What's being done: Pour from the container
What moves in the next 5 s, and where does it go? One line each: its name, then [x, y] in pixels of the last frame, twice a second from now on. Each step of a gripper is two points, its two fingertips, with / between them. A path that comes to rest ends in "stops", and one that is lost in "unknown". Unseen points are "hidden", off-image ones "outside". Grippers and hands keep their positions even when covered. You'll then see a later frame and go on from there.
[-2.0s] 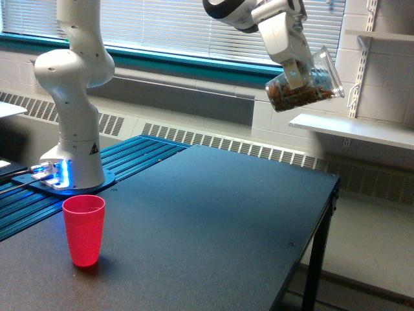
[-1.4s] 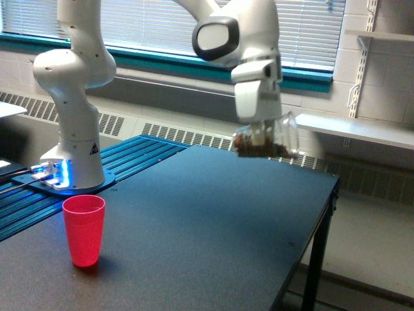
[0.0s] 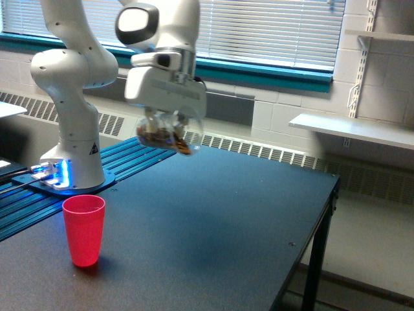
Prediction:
clear plastic container: [169, 131] [147, 133] [124, 136] [106, 141] [90, 148] [73, 155] [75, 162] [77, 169] [77, 173] [77, 175] [79, 177]
brown almonds: [164, 140] [142, 141] [120, 142] [103, 147] [88, 152] [72, 157] [74, 163] [75, 169] [76, 173] [75, 174] [78, 177]
gripper: [169, 134]/[172, 134] [139, 132]/[143, 133] [119, 136]/[122, 137] [101, 140]/[105, 141] [86, 142]/[89, 143] [73, 151]/[77, 151] [71, 160]/[75, 160] [73, 167]/[77, 168] stops

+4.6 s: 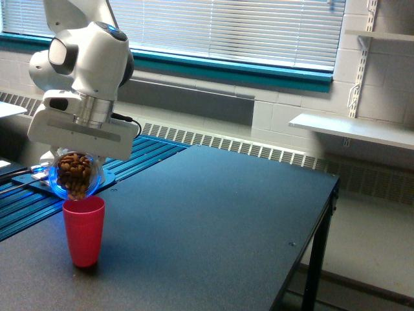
clear plastic container: [76, 175] [80, 177] [84, 180] [86, 181] [86, 179] [84, 176] [83, 175] [82, 174] stops
brown almonds: [74, 174] [79, 178] [83, 182] [86, 184] [85, 181] [84, 180] [83, 181] [82, 183] [83, 186] [83, 228] [85, 246]
gripper: [74, 168]/[78, 169] [77, 170]/[81, 170] [82, 174]/[86, 175] [86, 176]/[90, 177] [85, 174]/[89, 174] [84, 171]/[88, 172] [83, 169]/[86, 170] [81, 167]/[85, 168] [81, 166]/[85, 167] stops

